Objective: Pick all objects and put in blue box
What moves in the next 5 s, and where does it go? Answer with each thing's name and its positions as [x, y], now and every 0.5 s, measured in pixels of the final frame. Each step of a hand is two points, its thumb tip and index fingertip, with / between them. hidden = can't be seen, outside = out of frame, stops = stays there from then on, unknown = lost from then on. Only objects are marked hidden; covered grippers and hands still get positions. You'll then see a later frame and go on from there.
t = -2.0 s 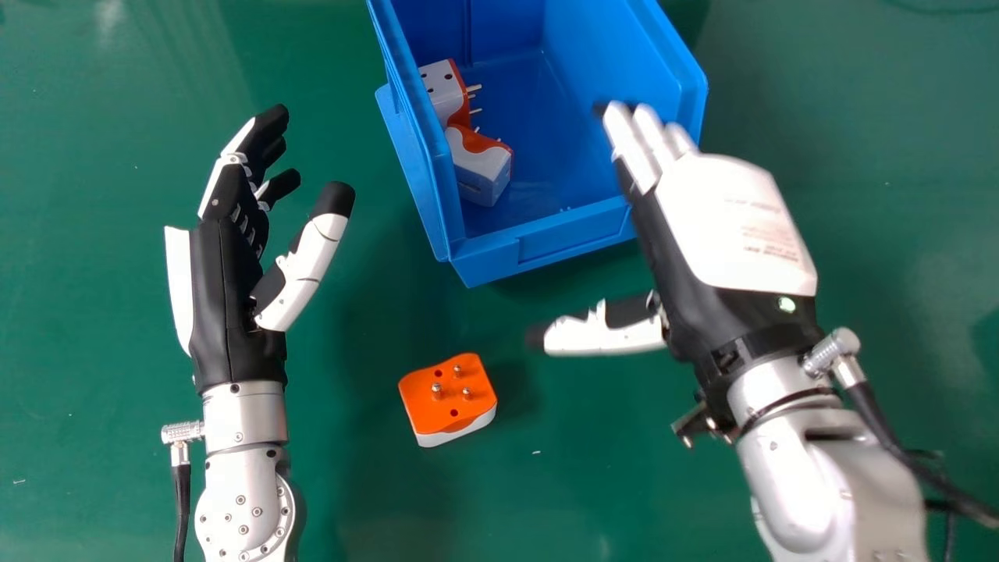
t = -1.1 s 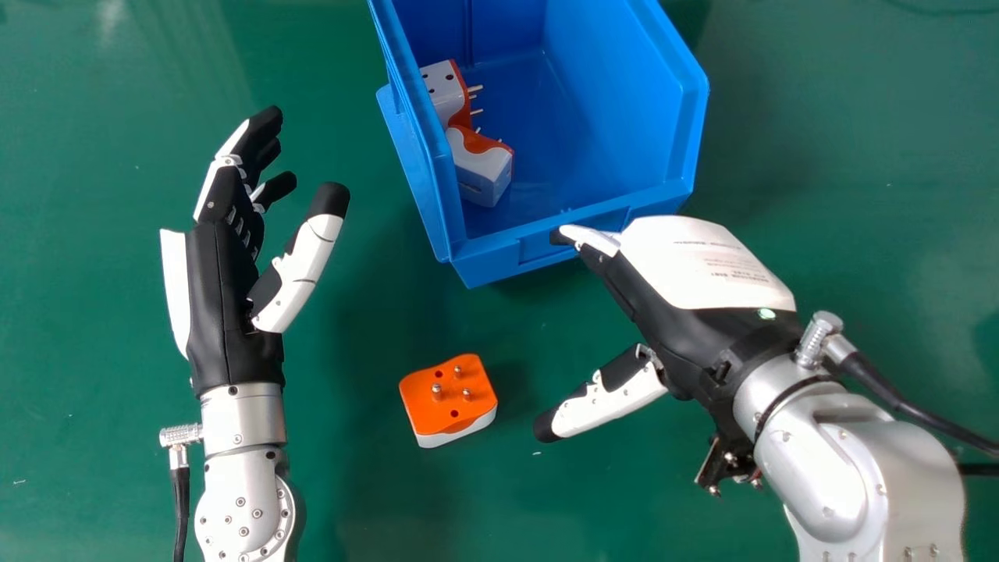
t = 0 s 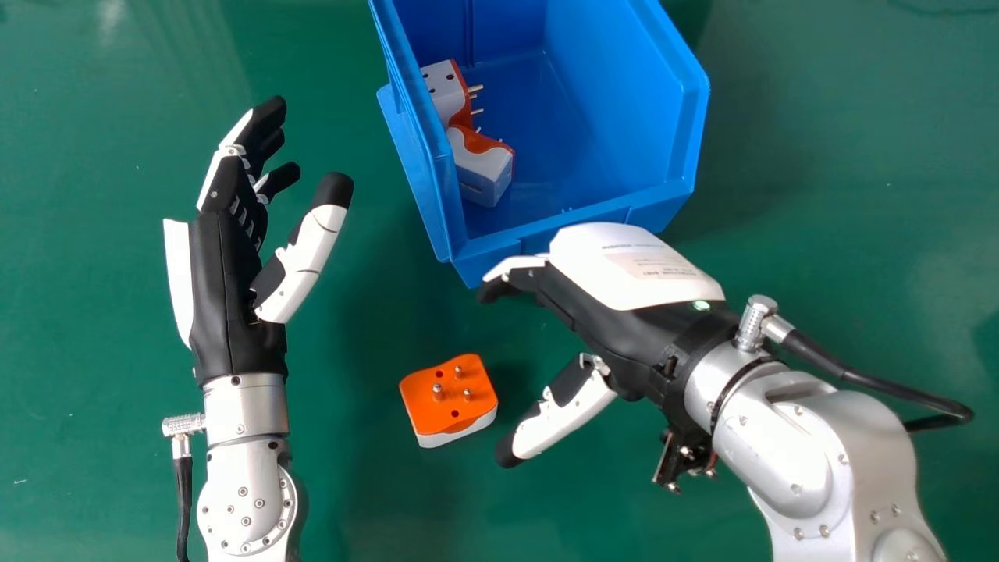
orange and white plug adapter: [448, 400] [448, 400] [448, 400] [446, 400] [444, 401] [443, 401] [442, 404] [442, 409] [433, 410] [425, 409] [421, 407]
right robot hand: [503, 456]/[481, 297] [479, 475]/[437, 325] [474, 485]/[416, 339] [469, 481]/[407, 338] [464, 473]/[402, 334] [459, 464]/[397, 334] [448, 459]/[390, 347] [445, 467]/[392, 357] [435, 470]/[386, 361] [424, 468]/[383, 367] [417, 464]/[384, 372]

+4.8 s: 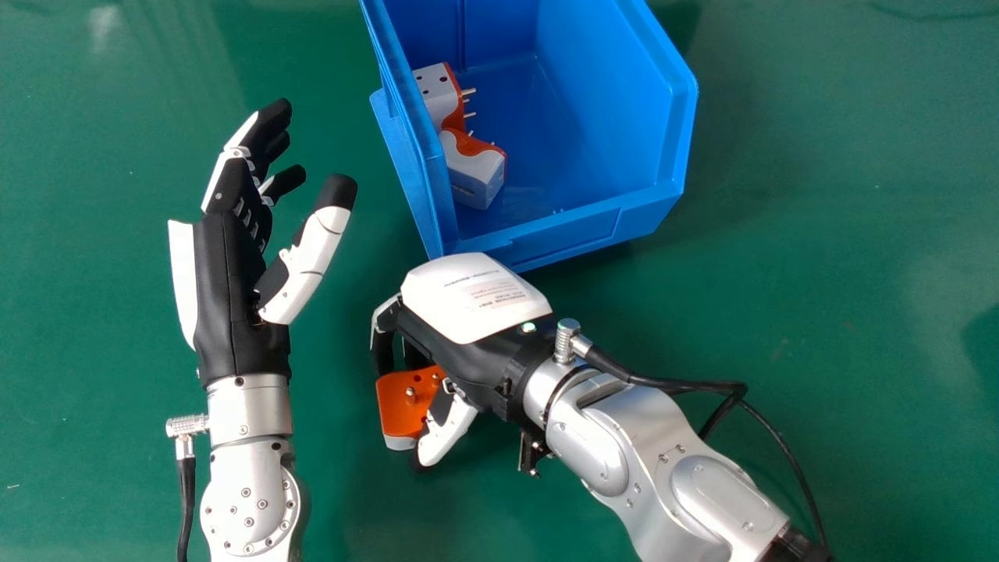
orange and white plug adapter: [421, 407] [421, 407] [471, 393] [532, 332] [556, 282] [555, 246] [549, 190] [542, 119] [532, 122] [522, 145] [518, 159]
right robot hand: [417, 464]/[384, 372] [417, 464]/[384, 372] [460, 443]/[437, 351] [510, 384]/[505, 289] [524, 336]/[532, 237] [519, 298]/[536, 197] [514, 241]/[533, 141] [510, 169]/[523, 72] [506, 170]/[510, 78] [501, 189]/[496, 103] [496, 200]/[476, 106]

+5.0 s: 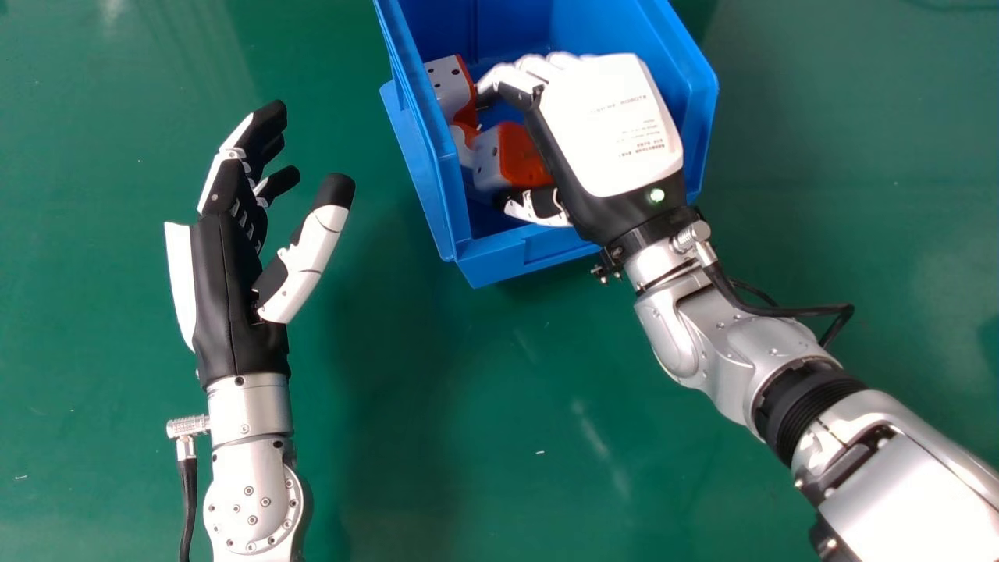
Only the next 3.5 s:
orange and white plug adapter: [518, 159] hidden [595, 164] stops
left robot hand: [340, 180]/[279, 106] [346, 178]/[286, 104] [347, 184]/[287, 107] [340, 190]/[281, 113] [334, 185]/[271, 108] [327, 180]/[262, 103] stops
right robot hand: [496, 200]/[476, 106] [469, 163]/[500, 18] [489, 180]/[624, 0] [560, 180]/[692, 30] [642, 143]/[753, 16] [711, 121]/[808, 0] [773, 120]/[867, 0] [823, 111]/[921, 0]

